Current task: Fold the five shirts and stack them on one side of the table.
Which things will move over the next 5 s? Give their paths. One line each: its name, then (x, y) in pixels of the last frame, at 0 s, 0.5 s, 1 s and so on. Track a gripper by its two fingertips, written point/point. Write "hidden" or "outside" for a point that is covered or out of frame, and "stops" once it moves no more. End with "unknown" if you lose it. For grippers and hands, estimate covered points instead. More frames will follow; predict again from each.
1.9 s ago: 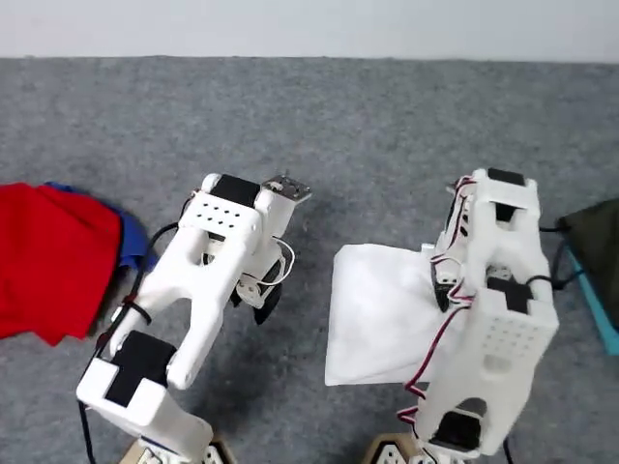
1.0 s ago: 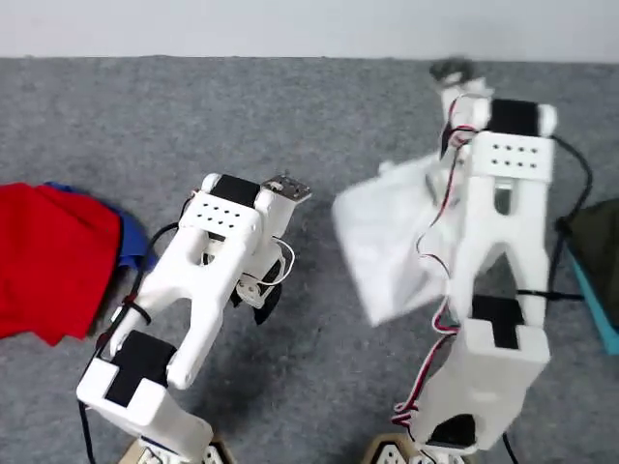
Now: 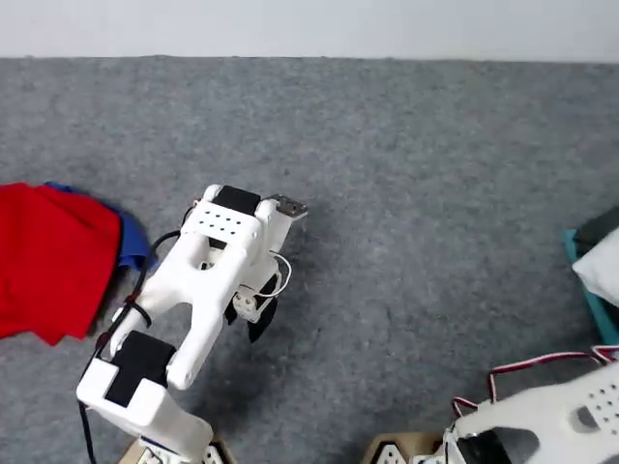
red shirt: (50, 260) (50, 260) (50, 260) (50, 260) (50, 258) (68, 243) (148, 217) (184, 237) (220, 257) (242, 269) (242, 269)
left gripper: (228, 325)/(251, 342) (182, 296)/(201, 300) (136, 267)/(151, 257) (82, 256)/(95, 243) (28, 258)/(40, 251) (71, 208)/(75, 202) (253, 214)/(260, 206) (209, 213)/(217, 204) (166, 212)/(175, 202) (114, 230)/(124, 219) (75, 259)/(86, 246)
right gripper: outside outside outside (487, 225)/(472, 227) (512, 251)/(499, 255) (525, 263)/(514, 265) (511, 276)/(499, 279) (476, 272)/(462, 276) (442, 269)/(425, 273) (406, 299)/(386, 314) (380, 346)/(364, 368)

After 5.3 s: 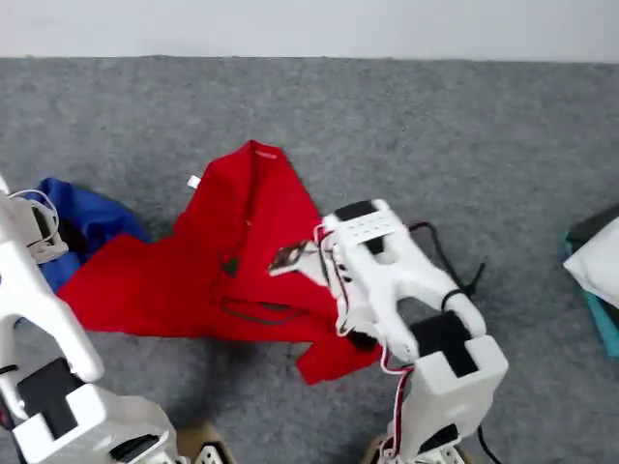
red shirt: (242, 269) (247, 274) (317, 270) (387, 267) (403, 266) (403, 266) (401, 262) (383, 253) (344, 237) (306, 222) (282, 213)
left gripper: (75, 259)/(86, 246) (77, 262)/(88, 249) (87, 273)/(100, 263) (98, 285)/(113, 278) (223, 243)/(235, 239) (318, 209)/(334, 207) (334, 204)/(346, 203) (297, 200)/(305, 197) (205, 188)/(214, 180) (112, 176)/(122, 164) (71, 190)/(82, 177)
right gripper: (377, 343)/(370, 350) (397, 329)/(390, 334) (459, 280)/(453, 284) (522, 232)/(515, 234) (539, 239)/(527, 241) (518, 304)/(503, 307) (512, 321)/(497, 325) (499, 318)/(485, 322) (469, 307)/(454, 311) (438, 295)/(423, 300) (412, 266)/(395, 273)

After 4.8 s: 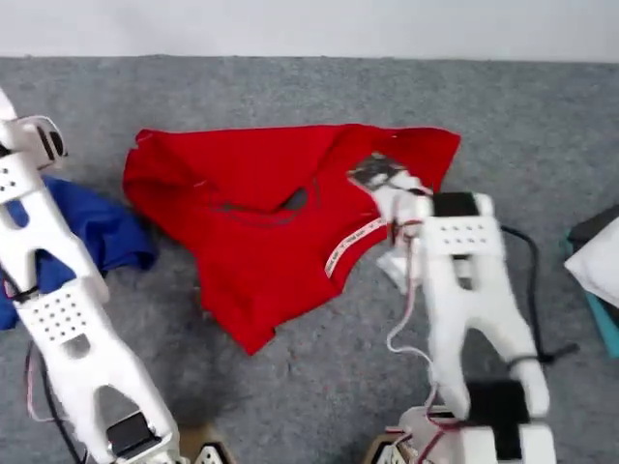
red shirt: (282, 213) (282, 213) (312, 217) (363, 224) (398, 231) (399, 231) (399, 231) (399, 231) (400, 238) (403, 257) (406, 276)
left gripper: (56, 169)/(68, 155) (93, 222)/(104, 211) (110, 267)/(123, 255) (124, 302)/(134, 289) (141, 305)/(151, 293) (150, 304)/(161, 293) (151, 308)/(162, 298) stops
right gripper: (420, 288)/(404, 294) (401, 234)/(381, 242) (431, 224)/(423, 227) (500, 217)/(493, 218) (497, 206)/(485, 208) (428, 266)/(413, 271) (371, 337)/(355, 346) (352, 344)/(339, 352) (372, 353)/(363, 359) (398, 373)/(390, 379) (425, 392)/(417, 398)

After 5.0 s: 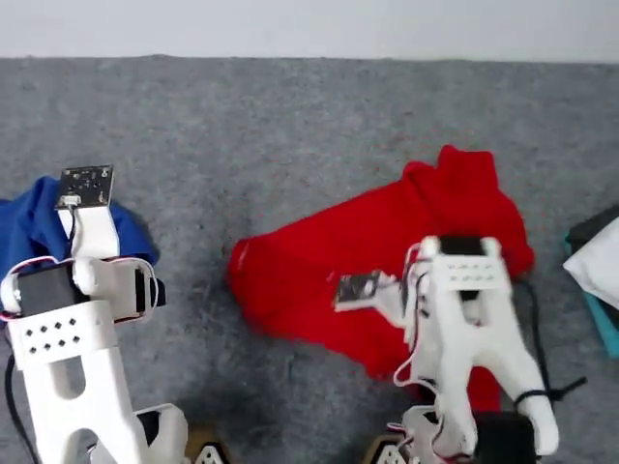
red shirt: (406, 276) (407, 280) (408, 284) (408, 284) (408, 284) (408, 284) (385, 272) (356, 260) (331, 250) stops
left gripper: (153, 310)/(165, 301) (205, 308)/(218, 299) (268, 304)/(282, 298) (354, 297)/(370, 298) (390, 290)/(402, 291) (400, 281)/(407, 280) (288, 212)/(295, 209) (216, 180)/(223, 176) (175, 173)/(184, 166) (160, 179)/(174, 172) (172, 254)/(189, 259)
right gripper: (425, 392)/(417, 398) (434, 351)/(424, 355) (460, 318)/(449, 320) (510, 336)/(498, 338) (519, 347)/(507, 349) (520, 346)/(509, 348) (518, 349)/(507, 351) (511, 357)/(500, 359) (486, 364)/(474, 367) (411, 360)/(397, 366) (383, 374)/(367, 381)

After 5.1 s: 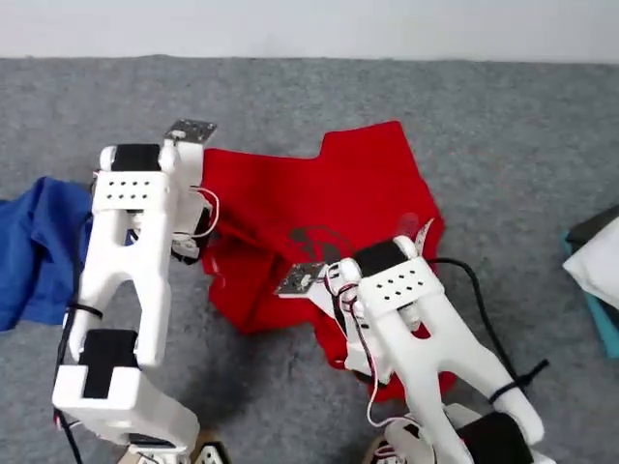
left gripper: (177, 259)/(193, 264) (180, 272)/(194, 278) (184, 287)/(197, 293) (227, 289)/(257, 297) (213, 293)/(251, 302) (238, 305)/(262, 307) (223, 293)/(239, 295) (203, 279)/(218, 285) (213, 282)/(242, 292) (222, 294)/(256, 309) (227, 297)/(238, 304)
right gripper: (384, 379)/(368, 386) (374, 386)/(367, 391) (400, 366)/(393, 370) (405, 365)/(398, 369) (414, 364)/(406, 368) (433, 343)/(425, 347) (442, 332)/(435, 336) (449, 327)/(441, 331) (454, 333)/(446, 337) (457, 335)/(449, 339) (448, 326)/(440, 330)

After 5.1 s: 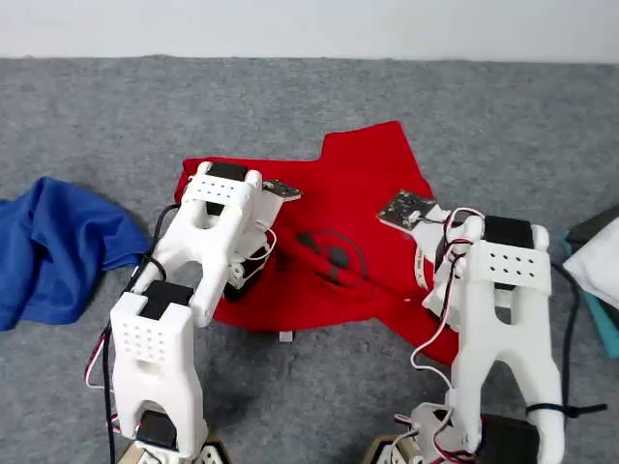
red shirt: (331, 244) (330, 237) (330, 237) (331, 238) (331, 238) (331, 238) (331, 235) (332, 226) stops
left gripper: (227, 297)/(234, 301) (198, 288)/(205, 290) (195, 259)/(205, 258) (197, 283)/(229, 289) (203, 331)/(262, 329) (228, 336)/(246, 336) (225, 297)/(231, 301) (203, 225)/(211, 224) (219, 267)/(243, 273) (229, 307)/(274, 309) (235, 332)/(292, 331)
right gripper: (446, 324)/(438, 328) (451, 306)/(443, 310) (451, 280)/(443, 284) (449, 265)/(441, 269) (446, 264)/(439, 268) (446, 264)/(438, 268) (446, 264)/(438, 268) (453, 240)/(445, 244) stops

